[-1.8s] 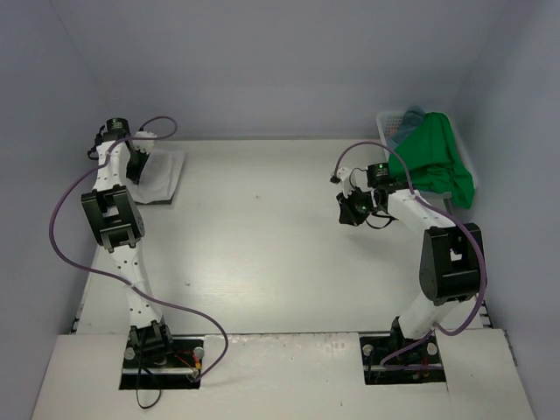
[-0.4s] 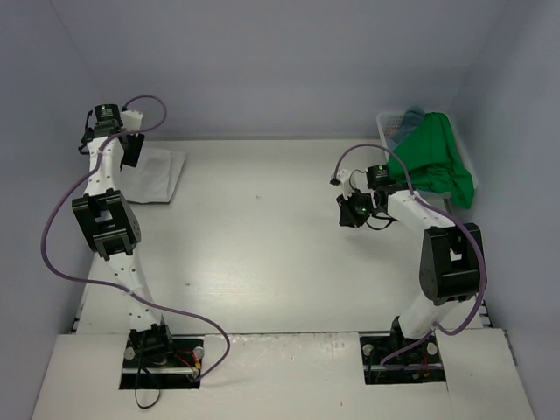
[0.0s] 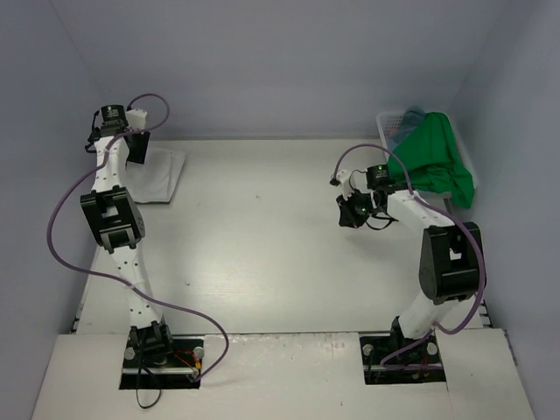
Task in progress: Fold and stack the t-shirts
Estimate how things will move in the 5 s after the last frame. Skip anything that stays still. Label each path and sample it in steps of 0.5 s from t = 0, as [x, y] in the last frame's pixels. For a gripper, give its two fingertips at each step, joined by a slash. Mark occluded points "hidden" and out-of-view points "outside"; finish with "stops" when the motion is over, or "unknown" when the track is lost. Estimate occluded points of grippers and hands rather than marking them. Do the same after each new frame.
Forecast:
green t-shirt: [432, 159] [432, 159] [432, 159] [432, 159] [432, 160] [432, 161] [414, 167] [356, 188] [297, 209] [313, 245] [328, 259]
robot's left gripper: [130, 160]/[141, 163] [140, 171]/[150, 173] [138, 160]/[151, 162] [187, 153]/[203, 160] [199, 203]/[212, 214] [199, 219]/[210, 230] [189, 217]/[203, 228] [183, 215]/[198, 224] stops
robot's right gripper: [340, 225]/[340, 225] [339, 229]/[339, 229] [339, 225]/[345, 220] [368, 188]/[380, 180] [395, 168]/[409, 161] [388, 171]/[402, 166] [391, 170]/[391, 170] [392, 146]/[392, 146] [352, 138]/[352, 138] [333, 190]/[333, 190] [345, 198]/[347, 195]

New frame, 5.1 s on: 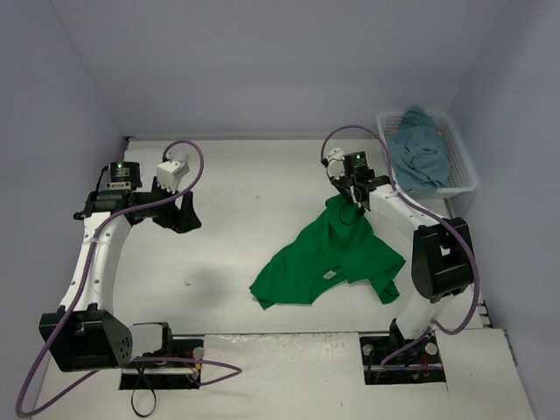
robot's left gripper: [184, 218]/[200, 226] [192, 220]/[207, 230] [210, 228]/[223, 241] [265, 232]/[271, 250] [331, 232]/[333, 254] [356, 251]/[357, 272] [354, 247]/[355, 266] [360, 224]/[362, 239] [349, 217]/[352, 237] [354, 242]/[356, 262] [352, 256]/[353, 272]
robot's right gripper: [352, 193]/[357, 189] [371, 186]/[383, 178] [367, 262]/[373, 248] [402, 227]/[413, 217] [462, 231]/[476, 229] [449, 233]/[462, 231] [445, 237]/[455, 235] [440, 244]/[448, 243] stops

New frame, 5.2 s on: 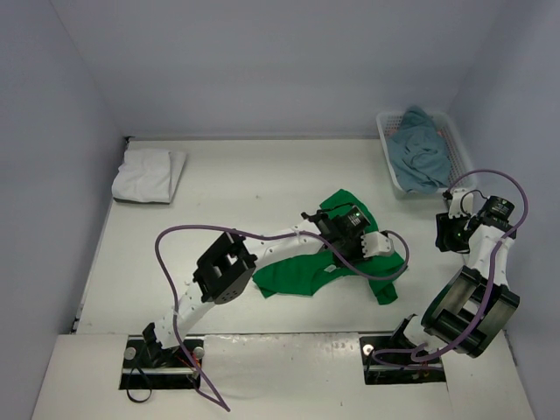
green t-shirt: [330, 252] [330, 250] [330, 247] [322, 238] [297, 221] [273, 203] [267, 203] [265, 206] [267, 205] [287, 203] [300, 211]
robot's left gripper: [351, 264]/[351, 267] [362, 241]/[362, 241] [354, 183]/[354, 183] [338, 159]/[338, 159] [309, 138]/[309, 138] [256, 117]/[256, 117] [249, 119]/[249, 119] [241, 128]/[241, 128] [236, 127]/[236, 127] [181, 125]/[181, 125] [191, 170]/[191, 170]
robot's right gripper: [436, 244]/[445, 243] [436, 245]/[444, 244] [423, 243]/[431, 241] [367, 242]/[377, 231] [343, 267]/[349, 255] [343, 266]/[348, 255] [327, 246]/[331, 236] [299, 243]/[302, 235] [302, 237]/[302, 237] [369, 185]/[369, 185] [374, 230]/[378, 224]

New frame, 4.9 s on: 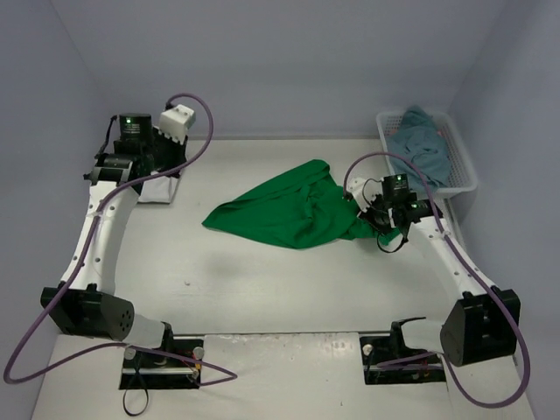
green t-shirt: [298, 211] [306, 213] [306, 213] [306, 213] [306, 213] [306, 213] [306, 213] [306, 212] [306, 211] [301, 215] [292, 225]
robot's left gripper: [187, 165]/[187, 165] [253, 205]/[253, 205] [274, 227]/[275, 228] [290, 213]/[292, 217] [297, 228]/[299, 231] [299, 227]/[301, 231] [301, 231]/[303, 234] [301, 235]/[303, 238] [297, 234]/[297, 234] [253, 205]/[253, 205] [245, 259]/[245, 259]
robot's right gripper: [374, 225]/[377, 221] [377, 218]/[385, 208] [373, 208]/[382, 199] [371, 212]/[379, 204] [370, 217]/[378, 209] [369, 217]/[377, 209] [369, 218]/[377, 210] [368, 220]/[377, 211] [367, 220]/[376, 212] [366, 220]/[375, 212] [344, 219]/[353, 209]

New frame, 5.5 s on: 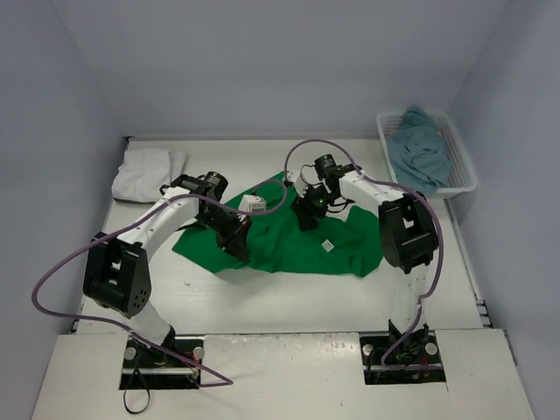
green t-shirt: [283, 234] [283, 234] [282, 234] [280, 236] [278, 240] [277, 242] [273, 246] [274, 243] [288, 232] [297, 226] [297, 226]
robot's left gripper: [248, 263]/[248, 263] [248, 264]/[248, 264] [248, 264]/[248, 264] [246, 262]/[250, 269] [232, 248]/[237, 256] [183, 216]/[192, 219] [175, 231]/[183, 233] [179, 246]/[187, 247] [189, 250]/[196, 252] [213, 250]/[220, 253] [199, 244]/[208, 248]
robot's right gripper: [300, 229]/[305, 219] [287, 228]/[290, 219] [298, 236]/[298, 236] [303, 264]/[303, 264] [295, 273]/[299, 254] [275, 246]/[280, 227] [262, 280]/[265, 262] [266, 261]/[266, 261] [300, 227]/[301, 225] [295, 238]/[298, 231] [297, 240]/[298, 234]

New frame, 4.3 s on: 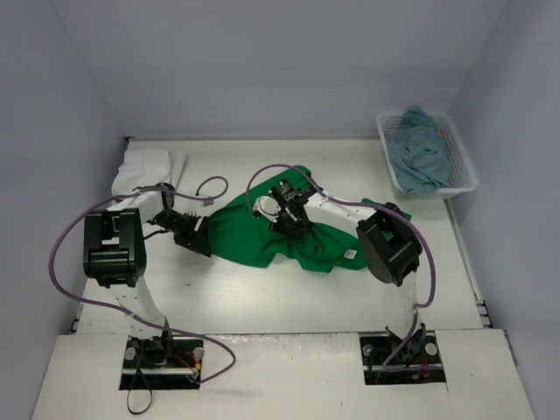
robot's left gripper: [204, 254]/[211, 257] [210, 247]/[217, 250] [192, 229]/[201, 235] [194, 248]/[202, 255] [196, 236]/[205, 242] [197, 231]/[206, 237] [207, 232]/[207, 232] [207, 232]/[207, 232] [207, 232]/[207, 232] [207, 232]/[207, 232] [203, 241]/[203, 241]
robot's right gripper: [296, 235]/[298, 228] [297, 240]/[299, 234] [296, 241]/[298, 235] [296, 241]/[297, 236] [295, 242]/[297, 237] [296, 247]/[298, 242] [296, 245]/[297, 240] [281, 227]/[285, 217] [275, 238]/[278, 230] [279, 232]/[279, 232] [315, 181]/[315, 181]

